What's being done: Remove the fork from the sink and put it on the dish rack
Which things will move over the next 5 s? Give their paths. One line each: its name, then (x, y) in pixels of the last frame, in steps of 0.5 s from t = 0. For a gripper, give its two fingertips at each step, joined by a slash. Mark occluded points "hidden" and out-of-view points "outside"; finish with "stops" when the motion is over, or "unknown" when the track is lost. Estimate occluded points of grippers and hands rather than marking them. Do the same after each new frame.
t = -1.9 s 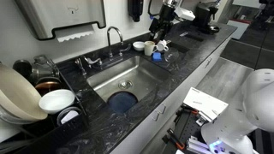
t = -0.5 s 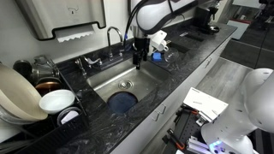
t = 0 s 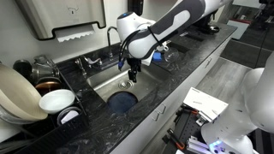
gripper: (139, 71)/(135, 81) (134, 84)/(131, 94) (127, 90)/(124, 101) (126, 90)/(123, 100) (126, 91)/(123, 101) (125, 91)/(122, 101) (124, 92)/(121, 101) (124, 92)/(120, 101) (122, 92)/(118, 101) (125, 91)/(121, 101) (127, 93)/(125, 102)

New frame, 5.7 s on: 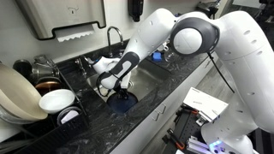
metal fork: (122, 98) (122, 97) (122, 95) (119, 92) (115, 90) (113, 88) (111, 87) (105, 83) (95, 79) (87, 75) (83, 75)
gripper: (128, 97)/(127, 99) (128, 97)/(127, 99) (127, 94)/(126, 95) (127, 92)/(127, 93) (117, 90)/(117, 91) (114, 88)/(114, 90) (114, 88)/(114, 89) (107, 81)/(106, 82) (97, 79)/(97, 81) (89, 73)/(90, 75) (82, 74)/(83, 76)

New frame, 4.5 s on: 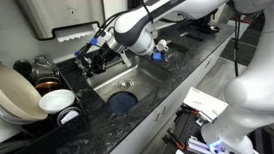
metal fork: (86, 74) (83, 75) (75, 78) (61, 84) (50, 94) (51, 105) (53, 114) (47, 124) (39, 131) (37, 132) (37, 132)
gripper: (89, 73)/(89, 75) (82, 74)/(83, 76) (79, 77)/(80, 79) (62, 88)/(63, 90) (50, 95)/(52, 97) (55, 109)/(57, 111) (60, 115)/(62, 117) (53, 123)/(55, 125) (50, 116)/(58, 124) (47, 115)/(59, 127) (45, 95)/(57, 108)

